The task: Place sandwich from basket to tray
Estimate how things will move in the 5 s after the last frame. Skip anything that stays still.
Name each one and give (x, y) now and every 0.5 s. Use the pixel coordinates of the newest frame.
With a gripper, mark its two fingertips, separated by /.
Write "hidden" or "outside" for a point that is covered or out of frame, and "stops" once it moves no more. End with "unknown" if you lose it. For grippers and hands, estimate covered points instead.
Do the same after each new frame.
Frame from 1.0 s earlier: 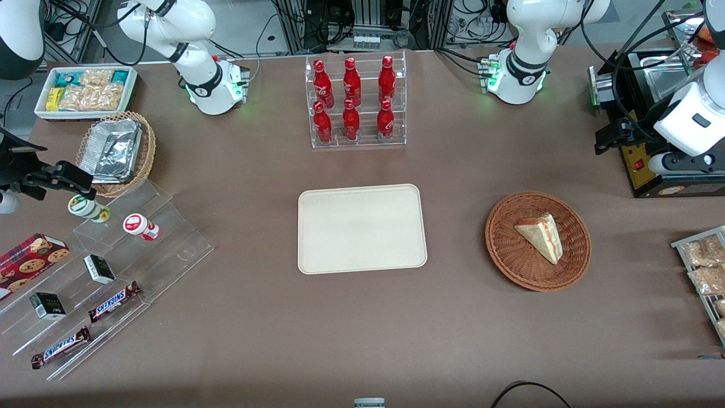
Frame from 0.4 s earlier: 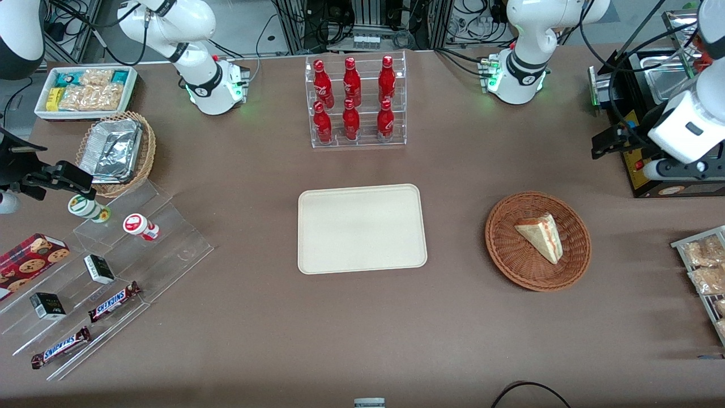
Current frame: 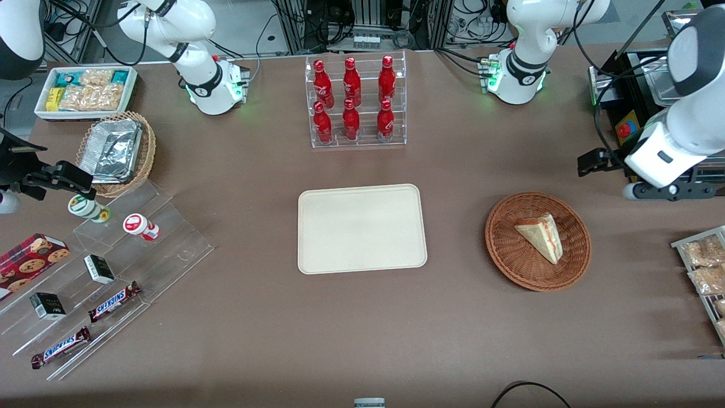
triangular sandwich: (542, 236) (542, 236) (542, 236) (542, 236) (542, 236) (542, 236) (542, 236) (542, 236) (542, 235) (545, 234) (518, 225)
gripper: (581, 172)/(624, 172) (561, 194)/(600, 193) (548, 209)/(584, 206) (540, 224)/(571, 212) (539, 230)/(565, 210) (535, 231)/(559, 212) (533, 235)/(556, 217) (531, 238)/(553, 219) (537, 234)/(548, 223) (543, 228)/(549, 222) (521, 215)/(525, 212)

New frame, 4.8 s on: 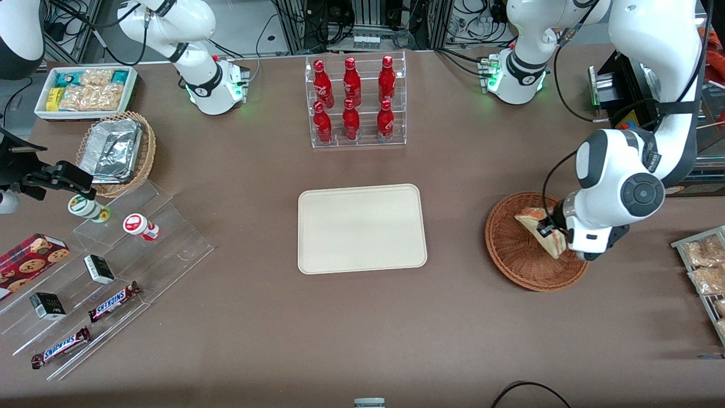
triangular sandwich: (543, 231) (489, 218) (433, 215) (393, 220) (377, 226) (370, 230) stops
gripper: (541, 223)/(546, 220) (489, 207)/(494, 205) (432, 202)/(437, 201) (388, 204)/(393, 203) (377, 218)/(382, 217) (367, 220)/(372, 219) (365, 220)/(374, 218) (356, 226)/(385, 219) (366, 217)/(400, 211) (426, 223)/(463, 217) (465, 219)/(504, 213)

